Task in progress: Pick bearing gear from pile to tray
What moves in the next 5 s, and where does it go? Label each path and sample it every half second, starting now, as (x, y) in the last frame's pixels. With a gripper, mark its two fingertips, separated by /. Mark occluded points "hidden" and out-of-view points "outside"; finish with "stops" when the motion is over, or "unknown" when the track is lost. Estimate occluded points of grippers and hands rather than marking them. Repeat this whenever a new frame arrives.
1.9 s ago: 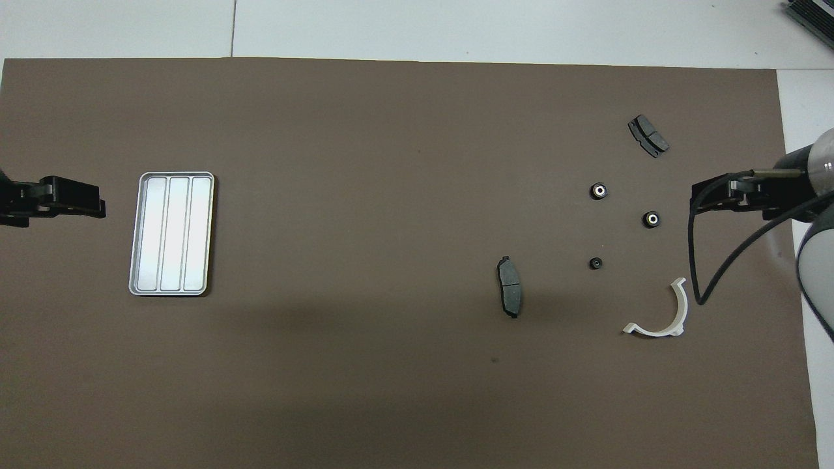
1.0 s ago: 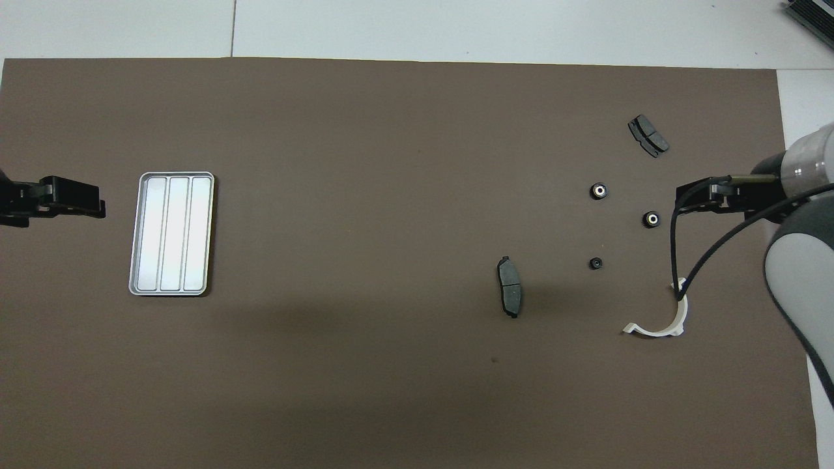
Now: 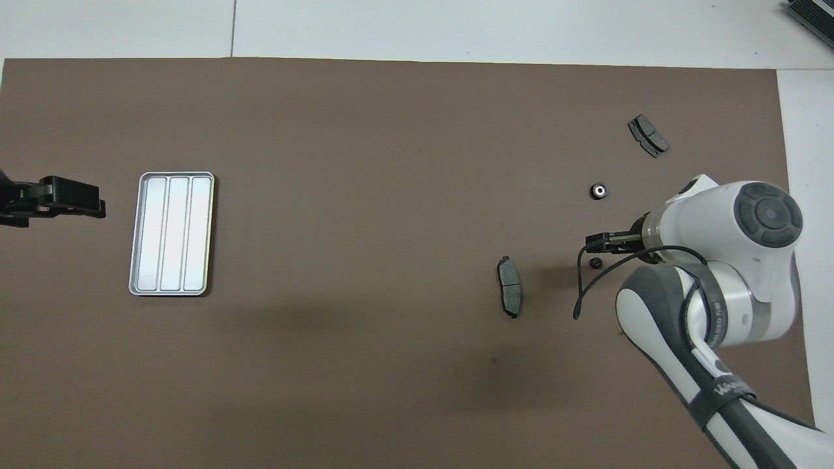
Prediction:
small black bearing gear: (596, 263) (596, 263) (596, 263) (596, 263) (596, 263) hidden hidden hidden hidden hidden (371, 263)
robot's left gripper: (95, 208)/(21, 217) (95, 208)/(21, 217) (95, 208)/(21, 217) (95, 208)/(21, 217) (95, 208)/(21, 217) (95, 208)/(21, 217) (95, 208)/(21, 217) (95, 208)/(21, 217) (95, 209)/(22, 219) (94, 210)/(20, 220) (151, 208)/(79, 209)
robot's right gripper: (643, 245)/(595, 246) (626, 250)/(588, 251) (614, 257)/(585, 258) (605, 259)/(588, 259) (604, 253)/(592, 253) (544, 250)/(532, 249) (465, 253)/(454, 251) (404, 252)/(392, 249) (380, 260)/(368, 257) (408, 246)/(365, 234) (503, 210)/(457, 198)

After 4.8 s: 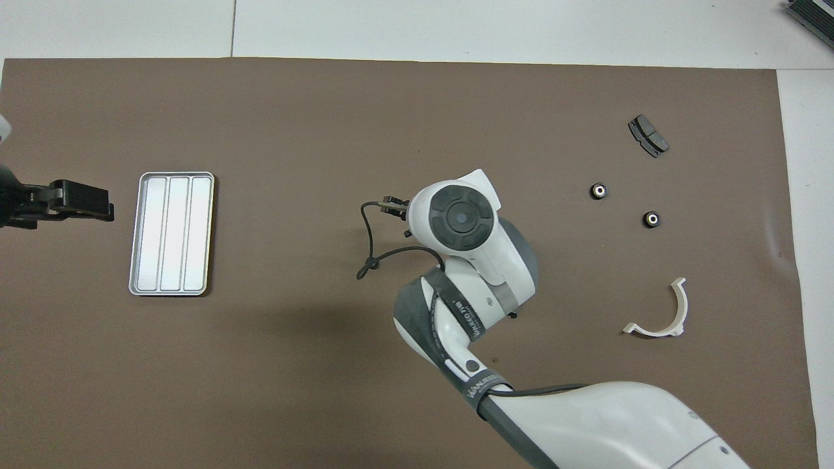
small black bearing gear: (371, 263) (371, 263) (371, 263) (371, 263) hidden hidden hidden hidden hidden (149, 227) (146, 239)
black bearing gear with silver centre: (652, 219) hidden hidden (652, 219) (652, 219) (652, 219) (647, 212) (592, 208) (566, 210) hidden hidden
robot's left gripper: (105, 211)/(31, 219) (227, 223)/(159, 222) (332, 240)/(275, 243) (380, 242)/(333, 243) (391, 251)/(346, 251) (387, 256)/(353, 256) (379, 257)/(362, 256) (374, 253)/(362, 252) (270, 201)/(256, 202) (156, 219)/(143, 219) (155, 241)/(140, 240)
robot's right gripper: (450, 221)/(405, 208) (557, 211)/(509, 204) (645, 212)/(597, 213) (675, 210)/(630, 210) (669, 210)/(627, 210) (654, 211)/(638, 211) (653, 202)/(639, 201) (603, 196)/(588, 195) (527, 209)/(513, 206) (444, 229)/(430, 226) (409, 244)/(396, 241)

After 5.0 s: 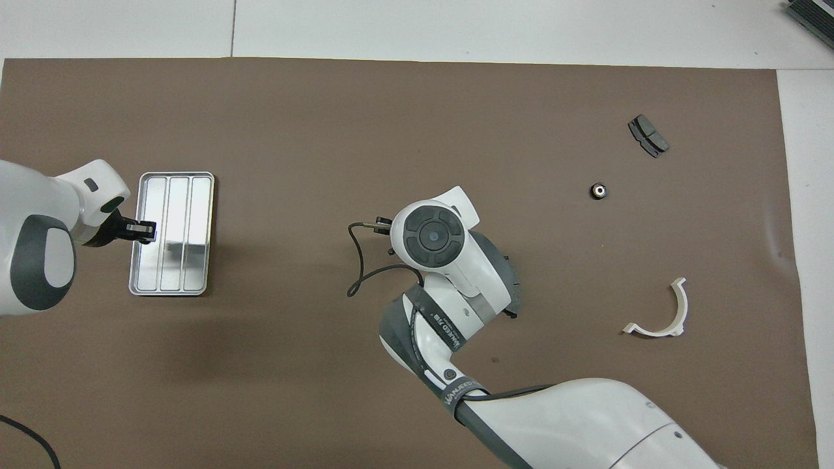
small black bearing gear: (146, 240) (159, 251) hidden (159, 251) (159, 251) (159, 251) (159, 251) (159, 251) hidden (159, 251) (159, 251)
black bearing gear with silver centre: hidden (396, 257) (396, 257) (396, 257) hidden hidden hidden hidden (274, 188) (184, 195) (157, 211)
black bearing gear with silver centre: (598, 191) (598, 191) hidden (598, 191) (598, 191) (598, 191) (596, 189) (601, 183) (513, 202) (461, 227) hidden
robot's left gripper: (155, 242)/(140, 240) (180, 225)/(147, 223) (297, 220)/(264, 221) (384, 235)/(354, 234) (408, 244)/(379, 242) (410, 251)/(387, 249) (407, 254)/(390, 252) (402, 250)/(386, 249) (296, 184)/(278, 186) (170, 197)/(152, 195) (165, 226)/(145, 222)
robot's right gripper: (408, 245)/(394, 243) (451, 220)/(406, 208) (548, 180)/(500, 172) (622, 172)/(575, 169) (617, 183)/(573, 181) (610, 186)/(578, 185) (605, 182)/(589, 181) (605, 176)/(588, 175) (526, 195)/(509, 192) (457, 227)/(440, 223) (421, 247)/(405, 243)

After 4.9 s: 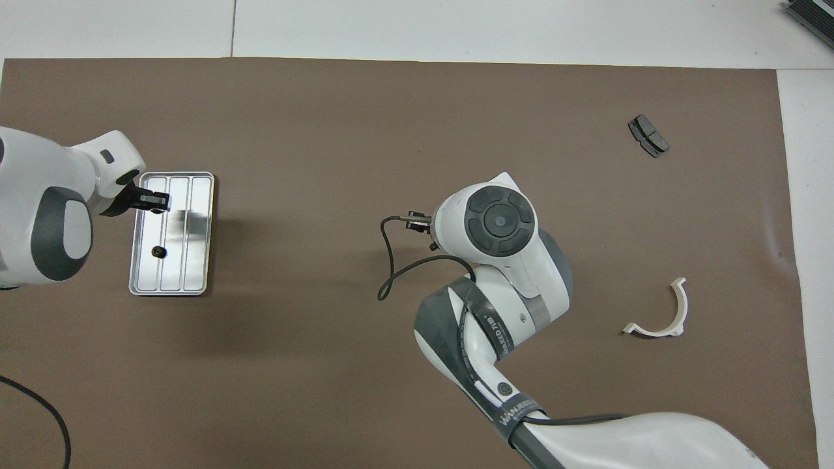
black bearing gear with silver centre: (156, 207) (159, 228) (168, 233) (168, 233) (168, 233) (168, 233) (168, 233) (168, 233) hidden (168, 233) (168, 233)
black bearing gear with silver centre: hidden hidden (405, 261) hidden hidden hidden hidden hidden (315, 185) (244, 183) (182, 198)
robot's left gripper: (163, 224)/(145, 221) (169, 222)/(138, 217) (241, 207)/(208, 207) (357, 221)/(326, 219) (414, 246)/(389, 243) (418, 254)/(397, 251) (419, 259)/(401, 256) (419, 260)/(402, 258) (367, 204)/(349, 205) (244, 169)/(226, 171) (176, 199)/(158, 199)
robot's right gripper: (424, 246)/(408, 242) (417, 254)/(398, 250) (469, 219)/(423, 207) (604, 207)/(549, 197) (730, 197)/(665, 191) (779, 192)/(710, 186) (764, 205)/(696, 200) stops

